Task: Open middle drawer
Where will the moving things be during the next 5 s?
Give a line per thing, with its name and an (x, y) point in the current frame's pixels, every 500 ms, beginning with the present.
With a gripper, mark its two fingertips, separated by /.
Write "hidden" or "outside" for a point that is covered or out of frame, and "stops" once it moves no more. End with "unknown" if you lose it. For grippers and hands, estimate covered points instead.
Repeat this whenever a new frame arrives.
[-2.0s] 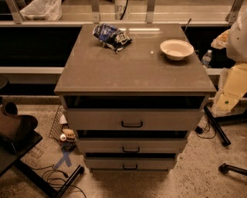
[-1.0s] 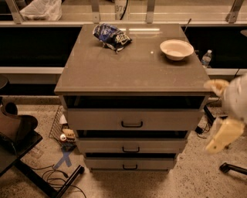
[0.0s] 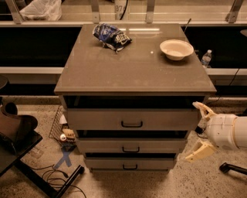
white gripper with yellow fingers: (193, 104)/(184, 160) (190, 107)/(182, 162) (182, 114)/(175, 167) (172, 123)/(167, 173) (161, 131)/(158, 178) (157, 132)/(156, 178) (154, 134)/(153, 178) (156, 132)/(154, 173) (156, 130)/(154, 169) (154, 131)/(152, 166) (153, 136)/(151, 157)

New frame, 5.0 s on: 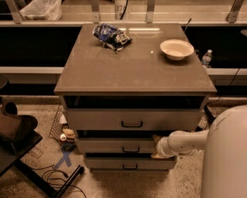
grey drawer with black handle: (131, 144) (131, 145) (131, 147) (131, 148) (130, 149) (131, 150) (131, 153) (131, 153) (131, 154) (131, 157) (131, 159)
white gripper with yellow fingers: (153, 136)/(151, 157) (152, 138)/(152, 150) (152, 141)/(153, 152) (153, 144)/(154, 156) (154, 147)/(155, 158) (156, 149)/(157, 159) (161, 156)/(161, 165) (161, 157)/(162, 166) (164, 160)/(164, 169) (167, 164)/(168, 174) (171, 169)/(172, 179)

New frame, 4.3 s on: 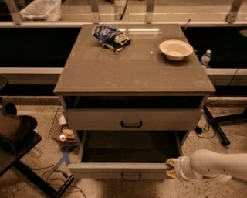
grey drawer with black handle: (131, 156) (131, 158) (131, 161) (131, 162) (131, 162) (131, 162) (131, 162) (131, 162) (131, 162) (131, 163) (131, 167)
white gripper with yellow fingers: (166, 162)/(167, 172) (170, 167)/(171, 177) (174, 172)/(175, 183) (177, 176)/(178, 186) (176, 176)/(177, 186) (177, 175)/(177, 187) (179, 167)/(179, 192) (181, 159)/(182, 196) (178, 164)/(180, 196) (175, 173)/(178, 196) (177, 183)/(179, 196)

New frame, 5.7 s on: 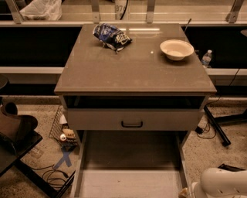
white gripper with yellow fingers: (179, 194)/(181, 196) (185, 196)/(186, 196) (189, 196)/(189, 196) (190, 196)/(190, 196) (191, 196)/(191, 196) (189, 188)/(190, 196) (193, 193)/(194, 196) (195, 194)/(196, 195) (186, 181)/(187, 188) (179, 171)/(181, 179) (173, 172)/(176, 179)

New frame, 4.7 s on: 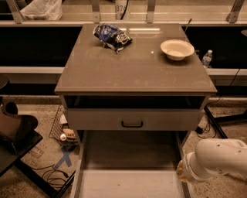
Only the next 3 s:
white gripper with yellow fingers: (177, 171)/(179, 178) (172, 173)/(174, 179) (170, 178)/(171, 183) (172, 187)/(174, 192) (173, 191)/(176, 196) (173, 190)/(177, 196) (170, 184)/(179, 196)

